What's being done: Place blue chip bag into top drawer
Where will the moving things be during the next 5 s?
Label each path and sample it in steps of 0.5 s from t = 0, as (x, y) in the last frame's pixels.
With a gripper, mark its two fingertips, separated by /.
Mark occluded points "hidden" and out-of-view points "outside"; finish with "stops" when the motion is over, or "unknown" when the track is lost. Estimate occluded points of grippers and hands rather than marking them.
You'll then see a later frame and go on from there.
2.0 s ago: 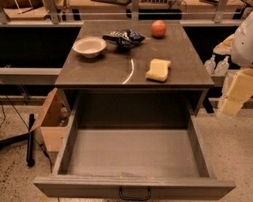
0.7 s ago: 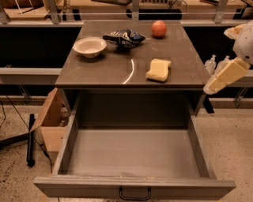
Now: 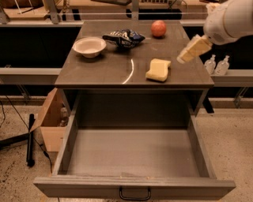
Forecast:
blue chip bag: (125, 39) (125, 39) (125, 39) (125, 39) (125, 39) (125, 39) (125, 39) (125, 39) (124, 37) (127, 35) (136, 29)
robot gripper: (179, 60)/(207, 6) (167, 41)/(193, 0) (165, 40)/(191, 0) (148, 42)/(174, 0) (131, 44)/(158, 0) (119, 47)/(145, 3) (115, 53)/(138, 11) (115, 51)/(135, 16) (116, 44)/(128, 22) (121, 35)/(126, 25) (129, 27)/(134, 20)

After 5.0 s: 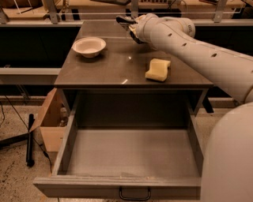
blue chip bag: (136, 29) (143, 32) (145, 36) (144, 40) (142, 45) (142, 55) (140, 62) (125, 64) (123, 78) (128, 97) (133, 116)
yellow sponge: (159, 70) (159, 70) (159, 70) (159, 71) (159, 71) (162, 78) (159, 90) (134, 121) (131, 132) (138, 132) (145, 133)
robot gripper: (129, 27)/(134, 20) (136, 29)/(141, 22) (137, 32)/(143, 25) (136, 35)/(143, 29) (135, 39)/(142, 33) (137, 50)/(143, 44) (135, 58)/(143, 51) (121, 60)/(130, 52) (120, 74)/(128, 65) (125, 94)/(132, 85) (130, 115)/(136, 105)

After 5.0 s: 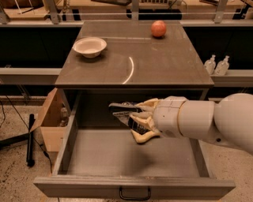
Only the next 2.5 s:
blue chip bag: (133, 116) (129, 123) (125, 129) (115, 133) (113, 139) (114, 144)
robot gripper: (130, 115)/(136, 105) (126, 122)/(131, 113) (121, 129)/(126, 120) (112, 132)/(116, 124) (107, 136)/(113, 122) (105, 139)/(113, 120)

